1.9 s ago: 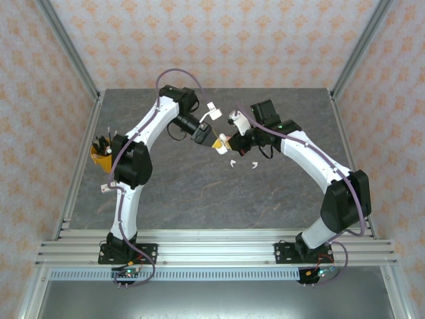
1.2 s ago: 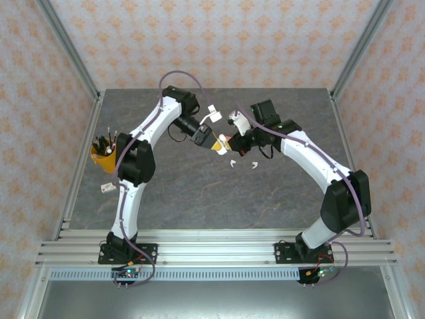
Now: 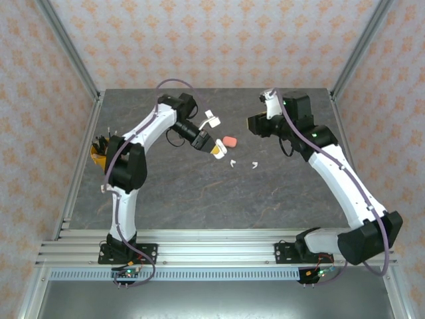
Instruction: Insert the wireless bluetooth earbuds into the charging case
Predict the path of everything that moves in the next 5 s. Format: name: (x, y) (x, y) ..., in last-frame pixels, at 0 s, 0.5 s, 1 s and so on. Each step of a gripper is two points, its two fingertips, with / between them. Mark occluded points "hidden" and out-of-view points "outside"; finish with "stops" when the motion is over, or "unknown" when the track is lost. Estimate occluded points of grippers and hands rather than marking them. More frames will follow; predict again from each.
white charging case: (220, 149) (207, 131) (211, 135) (215, 144) (208, 143) (208, 143) (213, 141) (214, 139) stops
robot's left gripper: (217, 152)/(218, 152) (212, 128)/(215, 131) (210, 138)/(213, 141) (216, 146)/(220, 149) (210, 149)/(214, 152) (208, 146)/(212, 149) (215, 143)/(219, 146) (215, 142)/(218, 146) stops
robot's right gripper: (249, 120)/(256, 117) (264, 128)/(264, 128) (269, 148)/(272, 148) (259, 153)/(262, 155) (249, 153)/(252, 155) (248, 153)/(252, 155) (239, 138)/(242, 140) (222, 149)/(224, 150) (221, 140)/(223, 140) stops

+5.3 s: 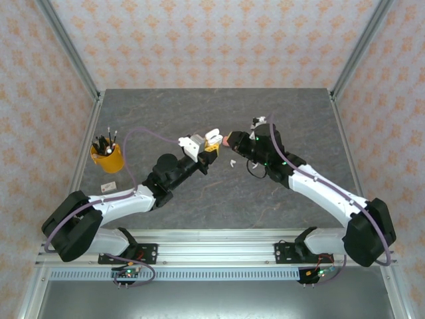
white charging case: (213, 138) (209, 142) (205, 143) (203, 142) (203, 142) (203, 142) (204, 143) (204, 143) (204, 143) (205, 142) (213, 136)
robot's left gripper: (214, 141)/(218, 144) (209, 145)/(213, 148) (205, 146)/(209, 149) (203, 146)/(207, 149) (203, 146)/(207, 149) (203, 147)/(207, 149) (204, 147)/(207, 149) (203, 147)/(207, 149) (204, 147)/(207, 149) (205, 146)/(209, 149) (213, 139)/(216, 142)
robot's right gripper: (229, 137)/(231, 138) (235, 151)/(245, 155) (228, 157)/(239, 160) (228, 161)/(239, 163) (230, 161)/(239, 162) (231, 161)/(238, 162) (230, 161)/(237, 162) (230, 161)/(235, 162) (235, 164)/(240, 166) (242, 154)/(247, 156) (250, 123)/(255, 125)

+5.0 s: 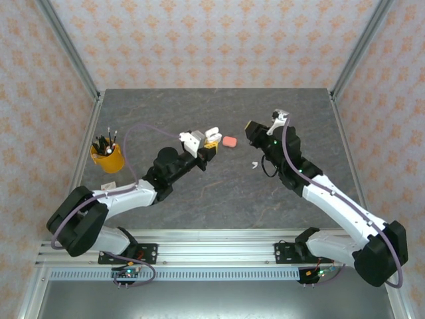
white charging case: (213, 136) (223, 127) (234, 118) (238, 114) (238, 112) (238, 112) (238, 113) (238, 114) (237, 115) (230, 116) (224, 117)
robot's left gripper: (213, 139)/(217, 142) (233, 124)/(237, 127) (241, 118)/(245, 121) (239, 117)/(243, 120) (239, 117)/(243, 120) (239, 116)/(243, 120) (239, 118)/(243, 121) (239, 118)/(243, 121) (239, 119)/(243, 122) (239, 118)/(243, 121) (224, 121)/(228, 124)
robot's right gripper: (250, 122)/(255, 124) (247, 102)/(252, 103) (241, 104)/(245, 105) (241, 107)/(244, 107) (239, 108)/(243, 109) (240, 109)/(243, 109) (240, 112)/(243, 113) (240, 114)/(242, 114) (237, 115)/(243, 116) (242, 112)/(252, 114) (267, 115)/(278, 122)

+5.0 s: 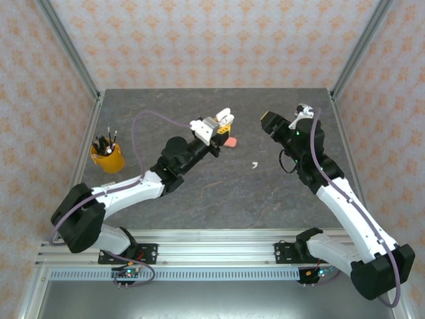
white charging case: (224, 117) (216, 121) (207, 125) (204, 126) stops
white earbud: (230, 118) (221, 122) (212, 125) (210, 126) stops
robot's left gripper: (224, 121)/(229, 124) (208, 128)/(212, 131) (205, 130)/(210, 133) stops
robot's right gripper: (267, 114)/(278, 121) (258, 151)/(272, 156) (250, 157)/(263, 160) (250, 161)/(261, 163) (251, 161)/(260, 163) (250, 162)/(259, 164) (251, 162)/(257, 164) (254, 166)/(259, 167) (249, 166)/(255, 167) (242, 169)/(252, 168) (244, 164)/(256, 167)

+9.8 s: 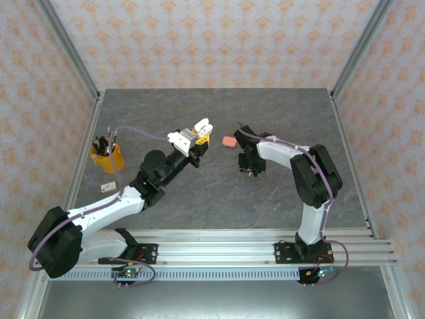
white charging case: (203, 128) (203, 128) (205, 129) (206, 130) (213, 131) (222, 126) (225, 118) (227, 115) (228, 114) stops
white earbud: (209, 128) (209, 128) (210, 129) (211, 130) (219, 132) (228, 127) (231, 119) (232, 117) stops
robot's left gripper: (204, 131)/(208, 134) (204, 131)/(208, 134) (204, 132)/(208, 135) (205, 132)/(209, 135) (213, 135)/(216, 139) (222, 129)/(226, 133) (226, 122)/(229, 126) (228, 116)/(232, 120) stops
robot's right gripper: (246, 170)/(253, 170) (246, 170)/(252, 170) (250, 170)/(256, 171) (253, 155)/(258, 156) (254, 114)/(260, 114) (242, 96)/(248, 96) (235, 102)/(241, 100) stops

